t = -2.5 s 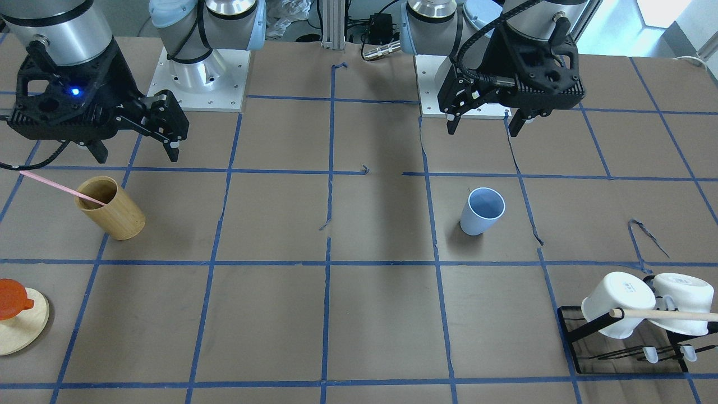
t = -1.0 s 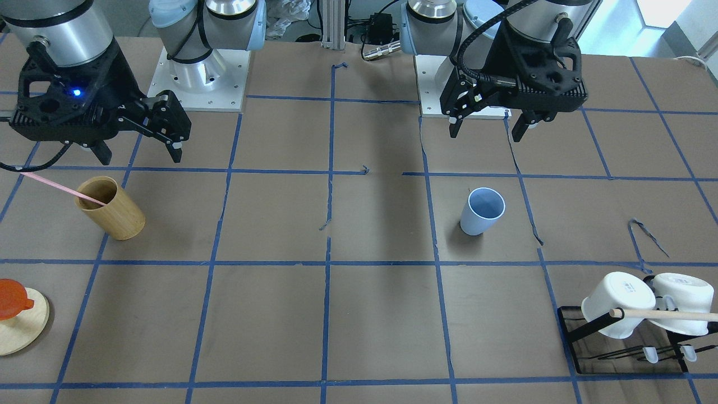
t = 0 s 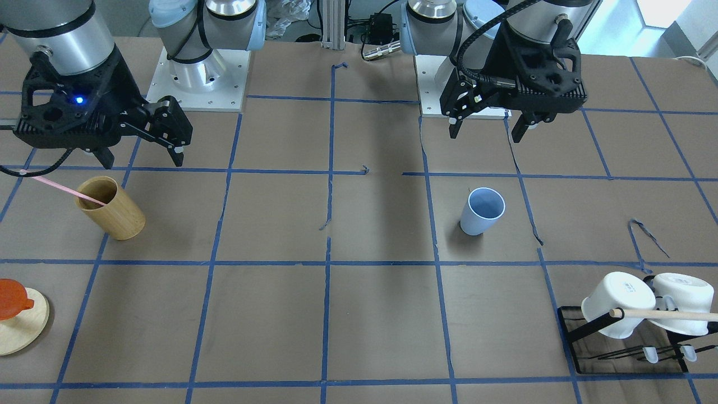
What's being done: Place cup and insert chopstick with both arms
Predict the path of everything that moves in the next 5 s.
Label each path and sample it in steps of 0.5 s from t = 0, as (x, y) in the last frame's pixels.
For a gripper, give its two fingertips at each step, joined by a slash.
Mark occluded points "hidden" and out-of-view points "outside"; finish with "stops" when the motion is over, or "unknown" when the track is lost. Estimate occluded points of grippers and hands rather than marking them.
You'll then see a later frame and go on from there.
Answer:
light blue cup: (482, 211) (482, 211) (482, 211) (482, 211) (480, 212) (479, 212) (461, 211) (425, 209) (390, 208) (362, 213) (334, 218)
robot's left gripper: (511, 138)/(454, 135) (514, 141)/(458, 138) (512, 159)/(459, 157) (502, 191)/(457, 189) (490, 196)/(450, 194) (486, 207)/(450, 205) (476, 211)/(459, 210) (458, 213)/(456, 213) (379, 205)/(377, 205) (325, 212)/(323, 213) (319, 218)/(314, 219)
robot's right gripper: (177, 160)/(113, 162) (179, 159)/(115, 161) (179, 159)/(115, 162) (178, 160)/(115, 162) (178, 160)/(114, 162) (179, 160)/(115, 162) (170, 160)/(106, 163) (90, 157)/(24, 166) (45, 149)/outside (48, 157)/outside (61, 160)/(15, 183)

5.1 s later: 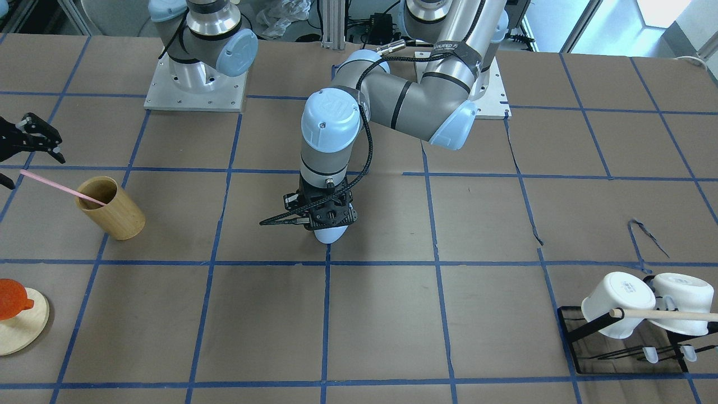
pink chopstick: (74, 193) (77, 194) (78, 193) (75, 191) (66, 182) (48, 162) (99, 157) (227, 168) (295, 176) (311, 181) (326, 187)
bamboo holder cup: (111, 208) (110, 208) (108, 211) (103, 216) stops
robot's left gripper: (321, 219)/(311, 220) (353, 221)/(308, 224) (410, 190)/(359, 188) (452, 123)/(400, 116) (481, 123)/(429, 119) (501, 131)/(447, 128) (505, 131)/(451, 129) stops
robot's right gripper: (63, 161)/(19, 183) (61, 166)/(33, 179) (54, 169)/(47, 173) (54, 163)/(49, 165) (34, 142)/(29, 143) (7, 104)/(0, 105) (111, 102)/(104, 103) (252, 123)/(246, 123) (312, 129)/(306, 129) (323, 134)/(318, 133) (327, 147)/(322, 147)

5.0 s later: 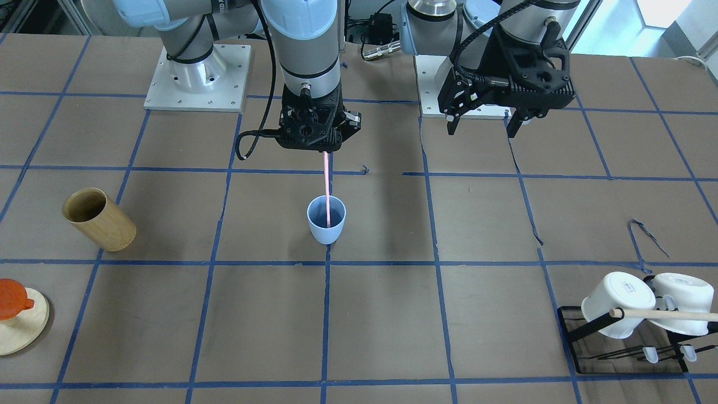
robot's right gripper: (327, 146)/(322, 146) (327, 158)/(321, 158) (334, 170)/(310, 169) (291, 184)/(234, 184) (179, 179)/(114, 182) (167, 173)/(104, 176) stops

